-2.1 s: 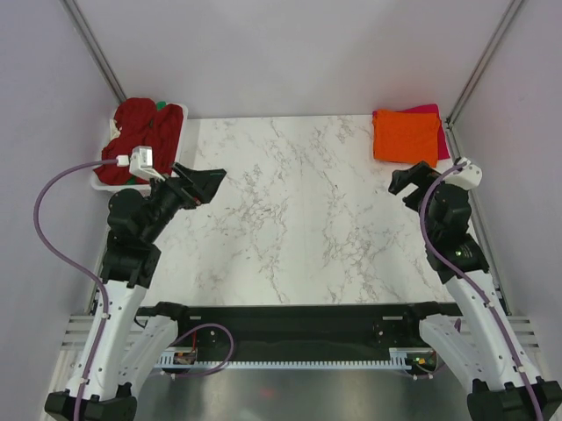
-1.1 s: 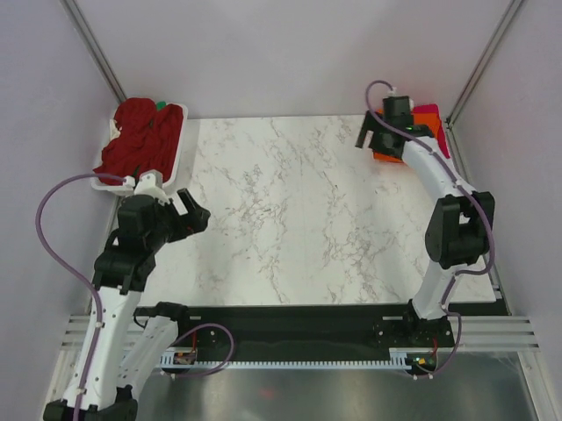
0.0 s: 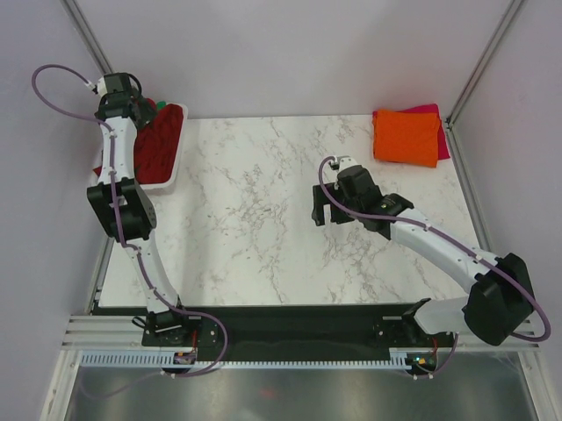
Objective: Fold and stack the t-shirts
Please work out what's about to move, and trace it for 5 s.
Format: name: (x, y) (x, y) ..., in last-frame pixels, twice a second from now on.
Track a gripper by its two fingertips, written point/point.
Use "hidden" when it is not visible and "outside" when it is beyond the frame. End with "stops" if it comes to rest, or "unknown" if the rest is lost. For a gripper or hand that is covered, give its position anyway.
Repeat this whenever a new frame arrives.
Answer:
dark red t-shirt: (134, 140) (140, 132) (147, 121) (240, 143) (312, 219) (312, 219) (308, 207) (302, 199) (304, 218) stops
robot's left gripper: (127, 135)/(148, 119) (139, 136)/(139, 136) (138, 77)/(138, 77) (220, 125)/(247, 116) (255, 208)/(281, 205) (279, 232)/(305, 233) (251, 237)/(278, 237) (208, 210)/(236, 202) (204, 217)/(232, 208) (176, 221)/(206, 210) (165, 233)/(195, 222)
robot's right gripper: (314, 215)/(341, 210) (317, 219)/(344, 214) (320, 209)/(348, 205) (359, 185)/(390, 190) (357, 197)/(387, 203) (339, 217)/(358, 222) (335, 216)/(335, 216) (283, 206)/(283, 206) (340, 228)/(372, 226) (256, 249)/(280, 238) (261, 248)/(261, 248)

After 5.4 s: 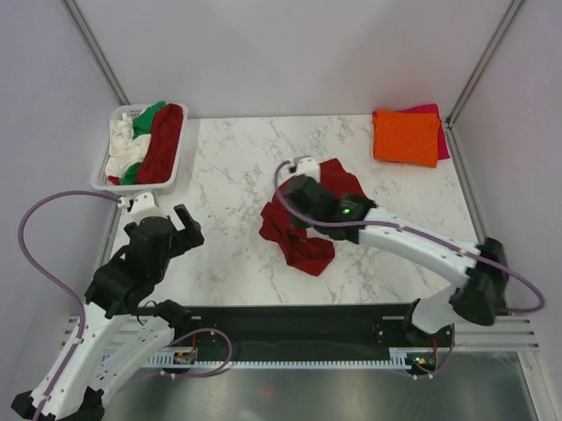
dark red t-shirt: (309, 213) (304, 218) (304, 218) (304, 218) (305, 216) (313, 209) (334, 204) (335, 220) (331, 219) (323, 213) (271, 183)
robot's left gripper: (167, 235)/(197, 224) (176, 234)/(207, 225) (152, 236)/(183, 224) (151, 236)/(182, 224) (151, 237)/(182, 224) (160, 224)/(190, 214) (204, 198)/(233, 190) (277, 149)/(302, 145) (297, 180)/(316, 178) (301, 178)/(301, 178) (209, 157)/(233, 150)
robot's right gripper: (291, 215)/(300, 213) (300, 249)/(321, 241) (231, 251)/(249, 241) (237, 251)/(244, 246) (248, 248)/(248, 248) (355, 174)/(355, 174) (375, 173)/(375, 173) (363, 212)/(363, 212) (365, 217)/(365, 217) (369, 212)/(369, 212) (395, 184)/(395, 184)

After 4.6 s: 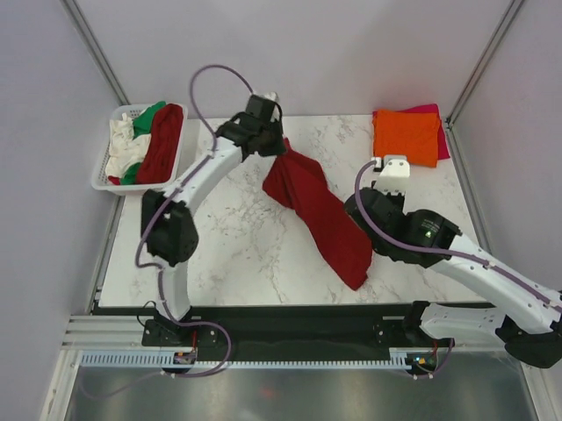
dark red t-shirt: (321, 211) (262, 183) (274, 226) (275, 228) (275, 229) (275, 229) (265, 218) (275, 197) (310, 207) (296, 231) (303, 205)
robot's left gripper: (285, 152)/(285, 152) (208, 205)/(237, 197) (197, 228)/(225, 220) (220, 192)/(243, 184) (229, 189)/(249, 183) (233, 188)/(246, 184) (237, 184)/(237, 184) (171, 124)/(171, 124) (105, 154)/(105, 154) (195, 108)/(195, 108) (198, 127)/(224, 117)
robot's right gripper: (377, 202)/(377, 202) (392, 191)/(392, 191) (390, 203)/(390, 203) (359, 215)/(359, 215) (352, 214)/(352, 214) (352, 216)/(352, 216) (353, 211)/(353, 211) (419, 142)/(419, 142) outside (374, 65)/(374, 65) (331, 89)/(358, 86)

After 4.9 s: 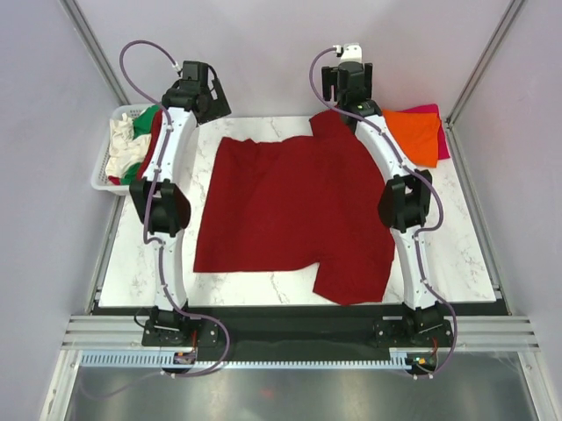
robot's left gripper: (199, 123)/(225, 113) (189, 150)/(218, 140) (199, 252)/(226, 237) (199, 276)/(225, 261) (190, 290)/(214, 272) (188, 283)/(211, 263) (194, 266)/(208, 253) (194, 241)/(208, 227) (194, 260)/(206, 247) (200, 260)/(202, 258) (201, 258)/(201, 258)
robot's right gripper: (332, 85)/(360, 82) (341, 95)/(373, 93) (342, 220)/(372, 221) (342, 240)/(371, 240) (352, 236)/(381, 241) (347, 236)/(375, 240) (346, 239)/(373, 243) (344, 239)/(371, 243) (344, 241)/(371, 245) (348, 241)/(375, 247) (351, 262)/(377, 270)

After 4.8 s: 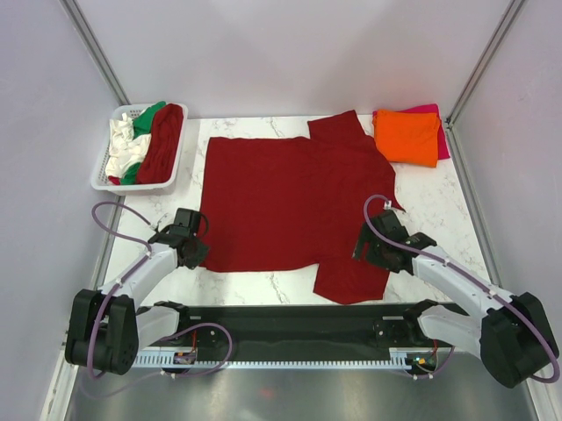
dark red t-shirt: (303, 204) (303, 204) (303, 204) (303, 202) (300, 192) (301, 185) (301, 179) stops
robot's left gripper: (201, 258)/(201, 258) (201, 258)/(201, 258) (201, 257)/(201, 257) (202, 236)/(202, 236) (206, 221)/(206, 221) (211, 200)/(211, 200) (205, 192)/(205, 192) (194, 187)/(213, 176) (199, 199)/(210, 193) (215, 204)/(222, 201) (214, 209)/(221, 205)
robot's right gripper: (354, 256)/(379, 264) (346, 289)/(373, 293) (352, 302)/(366, 303) (360, 283)/(360, 283) (360, 229)/(360, 229) (356, 197)/(356, 197) (362, 182)/(362, 182) (357, 167)/(382, 169) (347, 185)/(368, 189) (317, 199)/(329, 200) (310, 157)/(324, 158)

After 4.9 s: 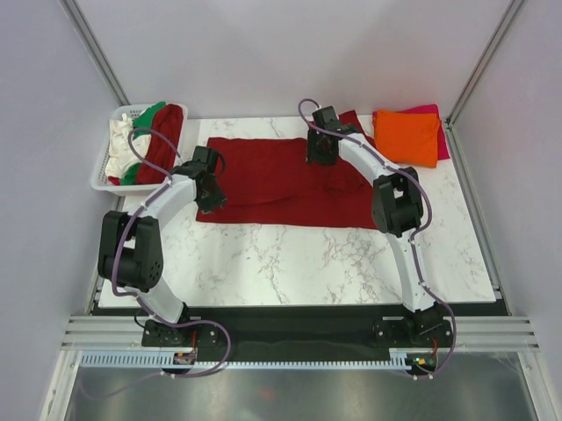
dark red t-shirt: (301, 178) (301, 178) (301, 178) (301, 179) (299, 181) (302, 204) (304, 219) stops
robot's left gripper: (214, 210)/(221, 206) (206, 213)/(222, 204) (196, 222)/(212, 212) (201, 216)/(207, 212) (205, 217)/(205, 217) (203, 240)/(203, 240) (186, 241)/(208, 226) (181, 234)/(205, 224) (178, 232)/(201, 221) (179, 232)/(202, 222) (199, 190)/(218, 182)
robot's right gripper: (310, 162)/(323, 163) (335, 173)/(359, 175) (369, 210)/(396, 219) (379, 214)/(402, 224) (387, 218)/(387, 218) (401, 222)/(401, 222) (393, 200)/(418, 217) (342, 128)/(365, 134) (338, 144)/(358, 148) (344, 143)/(344, 143) (348, 145)/(348, 145)

